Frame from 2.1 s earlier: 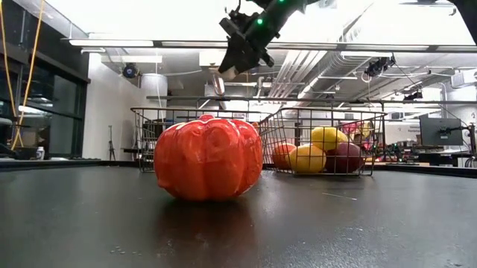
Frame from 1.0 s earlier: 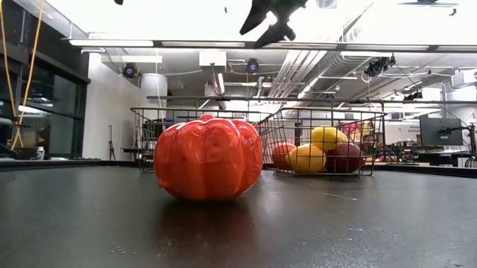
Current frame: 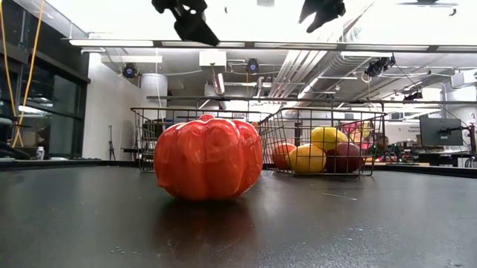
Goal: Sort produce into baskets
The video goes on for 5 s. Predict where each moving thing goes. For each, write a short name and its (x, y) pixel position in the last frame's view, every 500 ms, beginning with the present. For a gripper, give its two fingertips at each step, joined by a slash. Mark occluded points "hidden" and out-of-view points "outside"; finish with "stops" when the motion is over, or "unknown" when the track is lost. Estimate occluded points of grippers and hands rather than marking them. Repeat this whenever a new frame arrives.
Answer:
orange toy pumpkin: (208, 159) (208, 159) (208, 159) (208, 159) (218, 159) (233, 159) (215, 147) (198, 86) (196, 47) (205, 86) (229, 122)
robot's left gripper: (214, 44)/(204, 11) (203, 101)/(184, 62) (232, 55)/(202, 2) (231, 107)/(199, 93) (238, 148)/(199, 159) (252, 158)/(242, 162) (227, 174)/(215, 178) (225, 35)/(229, 24) (193, 65)/(207, 57) (197, 71)/(214, 58) (197, 70)/(216, 54)
robot's right gripper: (298, 25)/(306, 34) (307, 40)/(315, 47) (304, 53)/(309, 62) outside/(324, 9) outside outside outside outside outside/(330, 1) outside/(328, 8) outside/(328, 9)

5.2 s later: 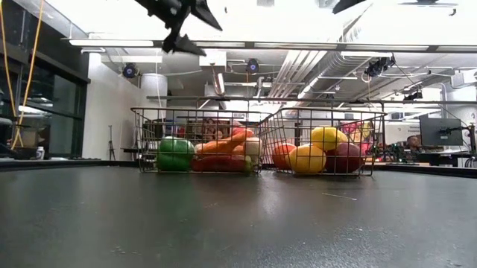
robot's left gripper: (206, 59)/(221, 37) (207, 2)/outside (153, 1)/outside (127, 29)/(127, 28) (127, 33)/(126, 32) stops
robot's right gripper: outside/(332, 13) outside/(342, 18) (355, 13)/(358, 21) (408, 6)/(408, 7) (347, 27)/(347, 27) (350, 58)/(350, 58) (362, 64)/(362, 64) (367, 68)/(367, 68) (369, 85)/(369, 85) (373, 61)/(373, 61) (372, 72)/(372, 72)

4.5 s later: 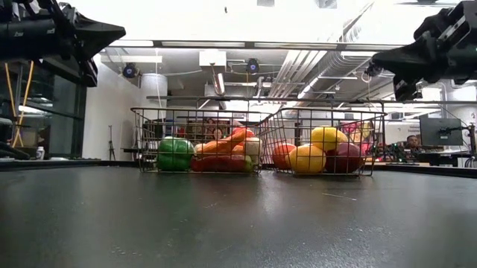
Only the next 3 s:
robot's left gripper: (127, 33)/(127, 33) (127, 36)/(127, 36) (123, 66)/(123, 66) (110, 58)/(110, 57) stops
robot's right gripper: (373, 61)/(373, 61) (372, 72)/(372, 72) stops

